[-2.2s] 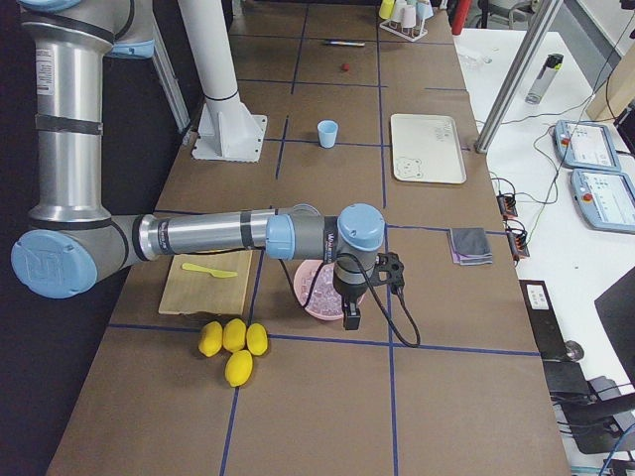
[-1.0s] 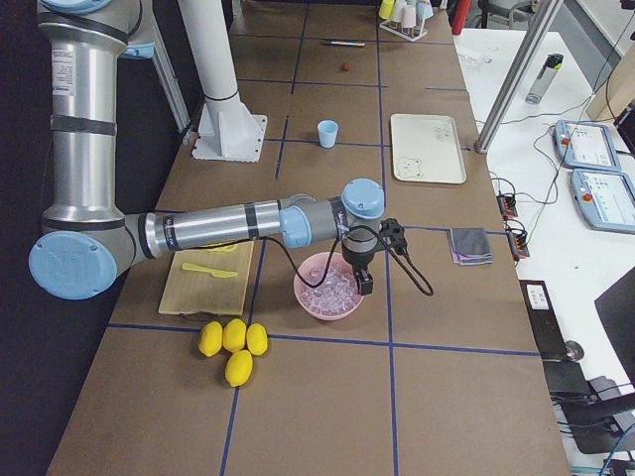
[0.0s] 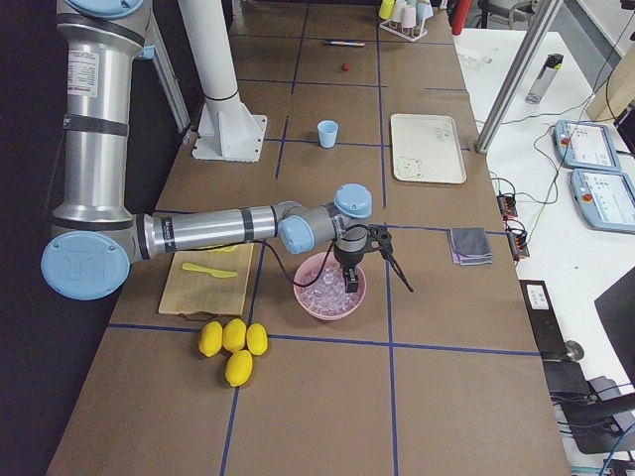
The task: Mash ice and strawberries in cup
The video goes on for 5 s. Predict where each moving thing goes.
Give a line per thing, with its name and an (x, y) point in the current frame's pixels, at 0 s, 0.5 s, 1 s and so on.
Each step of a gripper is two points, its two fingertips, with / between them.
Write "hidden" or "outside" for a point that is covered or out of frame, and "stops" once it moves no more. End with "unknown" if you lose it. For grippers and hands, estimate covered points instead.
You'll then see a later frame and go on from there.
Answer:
clear ice cube: (345, 294) (345, 294) (348, 287) (350, 281) (353, 266) (355, 206) (357, 146) (350, 125) (339, 125) (328, 125) hidden
robot's right gripper: (344, 268)/(349, 291) (339, 274)/(344, 295) (337, 279)/(341, 298) (339, 284)/(341, 291) (355, 252)/(357, 259) (372, 173)/(375, 179) (359, 127)/(361, 133) (345, 113)/(345, 118) (332, 119)/(332, 122) (327, 123)/(327, 126) (326, 120)/(326, 129)

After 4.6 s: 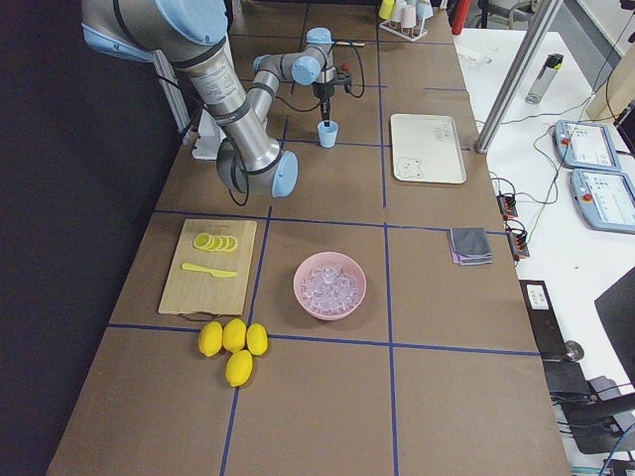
clear ice cube: (337, 281) (337, 281) (337, 281) (337, 281) (337, 281) (337, 281) (337, 281) (337, 281) (337, 281) (339, 276) (343, 267)
robot's right gripper: (327, 123)/(327, 127) (326, 118)/(326, 129) (338, 116)/(339, 130) (351, 143)/(357, 161) (351, 187)/(363, 209) (337, 224)/(352, 247) (333, 250)/(347, 272) (330, 262)/(341, 282) (325, 264)/(336, 282) (322, 270)/(332, 286) (324, 276)/(329, 284)

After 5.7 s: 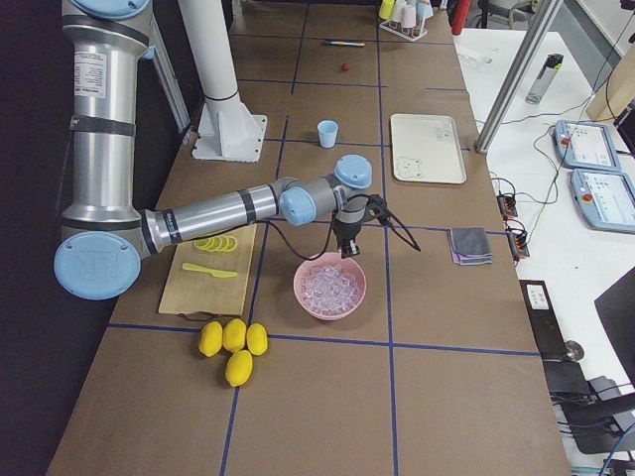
clear ice cube: (348, 255) (358, 202) (366, 153) (352, 138) (338, 124) hidden hidden hidden hidden hidden hidden
robot's right gripper: (340, 252)/(344, 259) (366, 194)/(368, 201) (364, 149)/(366, 155) (350, 122)/(350, 127) (337, 113)/(336, 118) (332, 122)/(331, 126) (331, 121)/(329, 130) (339, 117)/(337, 132) (354, 145)/(357, 162) (355, 190)/(363, 211) (335, 243)/(345, 268)

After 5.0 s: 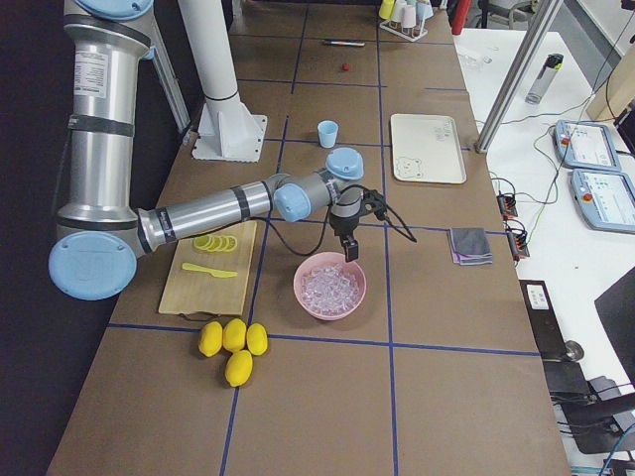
clear ice cube: (335, 304) (335, 304) (335, 304) (335, 304) (345, 277) (356, 248) (358, 207) (350, 157) (342, 145) (334, 133) (328, 125)
robot's right gripper: (336, 241)/(347, 265) (325, 271)/(336, 297) (327, 282)/(337, 305) (325, 288)/(332, 307) (329, 292)/(332, 299) (343, 263)/(346, 270) (359, 196)/(361, 202) (349, 148)/(350, 153) (339, 121)/(339, 126) (331, 121)/(330, 125) (329, 119)/(328, 128)

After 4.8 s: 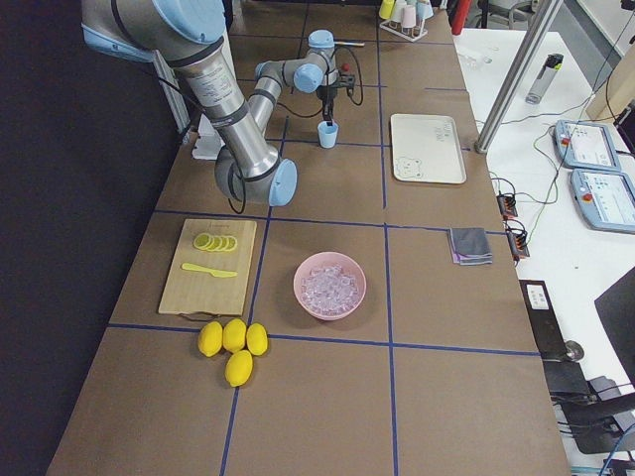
robot's left gripper: (345, 1)/(342, 7) (346, 1)/(342, 7) (349, 0)/(345, 7) outside/(348, 6) outside/(351, 5) outside/(352, 4) outside/(360, 3) (365, 5)/(360, 11) (359, 30)/(356, 38) (351, 51)/(348, 60) (348, 59)/(345, 68)
robot's right gripper: (329, 122)/(328, 127) (333, 115)/(331, 130) (363, 128)/(363, 146) (387, 166)/(395, 187) (376, 236)/(390, 263) (335, 293)/(345, 327) (326, 302)/(331, 338) stops

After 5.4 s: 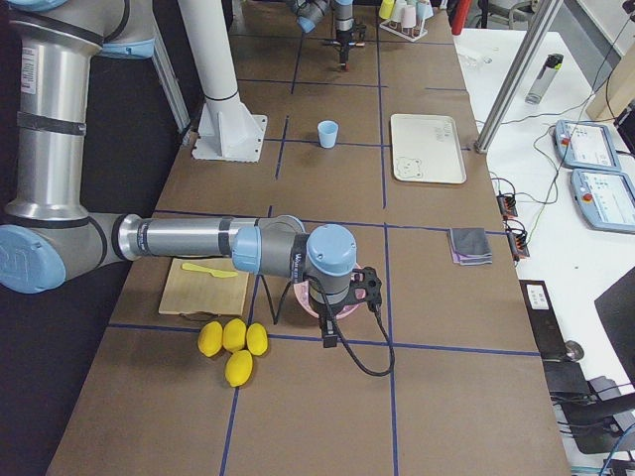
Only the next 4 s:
red strawberry: (345, 66) (346, 65) (347, 61) (346, 59) (337, 76) (328, 94) (328, 121) (328, 126) (328, 129)
robot's left gripper: (346, 62)/(344, 70) (346, 66)/(345, 69) (348, 61)/(347, 64) (350, 52)/(349, 56) (331, 71)/(330, 75) (329, 99)/(330, 103) (330, 118)/(330, 123) (328, 119)/(330, 126) (330, 106)/(330, 120)

